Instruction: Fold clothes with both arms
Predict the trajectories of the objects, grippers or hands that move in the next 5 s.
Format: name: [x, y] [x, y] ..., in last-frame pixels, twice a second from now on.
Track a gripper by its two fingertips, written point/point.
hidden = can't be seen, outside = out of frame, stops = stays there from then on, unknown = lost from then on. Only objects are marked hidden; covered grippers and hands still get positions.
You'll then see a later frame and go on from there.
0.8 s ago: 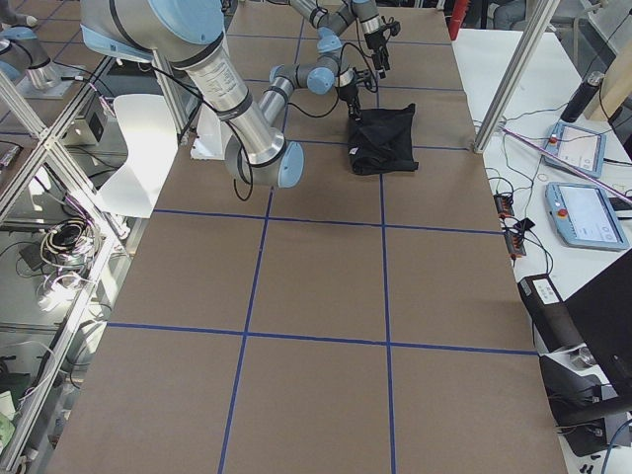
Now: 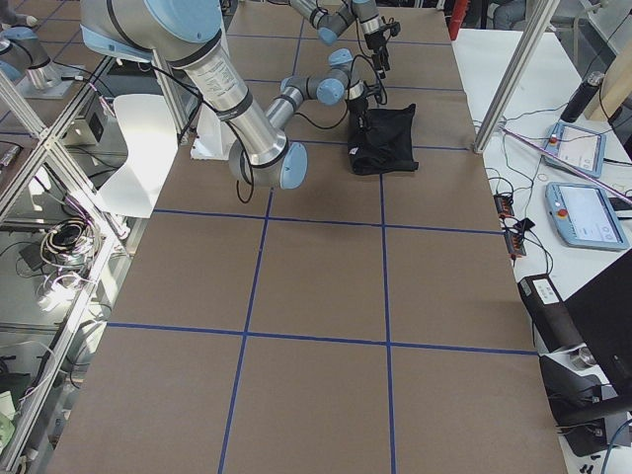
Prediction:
robot's left gripper: [387, 72]/[383, 80] [388, 71]/[383, 79] [388, 71]/[383, 78] [388, 68]/[384, 76] [379, 52]/[374, 61] [384, 26]/[376, 38] [380, 4]/[374, 15] outside outside outside outside
robot's right gripper: [373, 139]/[373, 139] [404, 144]/[404, 144] [423, 140]/[423, 140] [416, 127]/[416, 127] [399, 133]/[400, 142] [390, 149]/[395, 167] [382, 201]/[392, 223] [355, 269]/[367, 297] [333, 310]/[340, 343] [318, 322]/[322, 357] [321, 315]/[326, 350]

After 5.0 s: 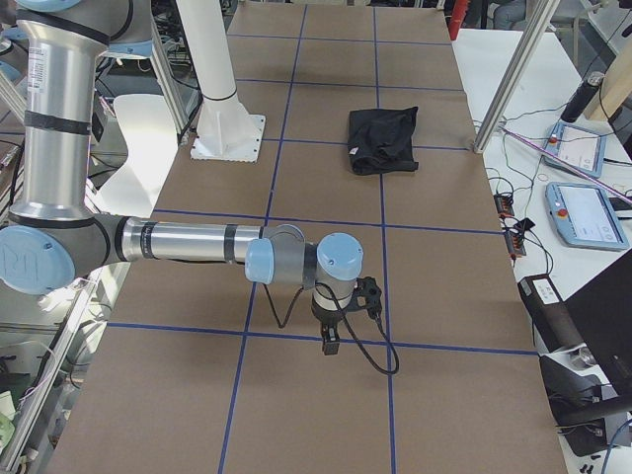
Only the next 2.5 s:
robot's right gripper: [322, 314]/[326, 349] [321, 302]/[327, 335] [320, 302]/[326, 335] [321, 299]/[328, 333] stops

